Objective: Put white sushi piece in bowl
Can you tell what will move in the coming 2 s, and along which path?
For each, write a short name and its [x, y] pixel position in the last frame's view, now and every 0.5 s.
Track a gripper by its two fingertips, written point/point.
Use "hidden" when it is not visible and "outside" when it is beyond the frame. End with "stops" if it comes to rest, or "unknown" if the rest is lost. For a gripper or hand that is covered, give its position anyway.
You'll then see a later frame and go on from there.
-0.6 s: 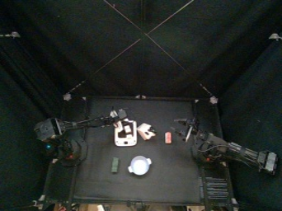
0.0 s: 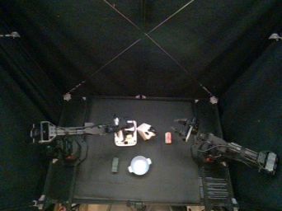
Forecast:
white sushi piece: [123, 134] [132, 158] [136, 163] [137, 163] [141, 167]
robot's left gripper: [133, 129]/[135, 135] [137, 156]/[136, 163] [140, 160]/[139, 167] stops

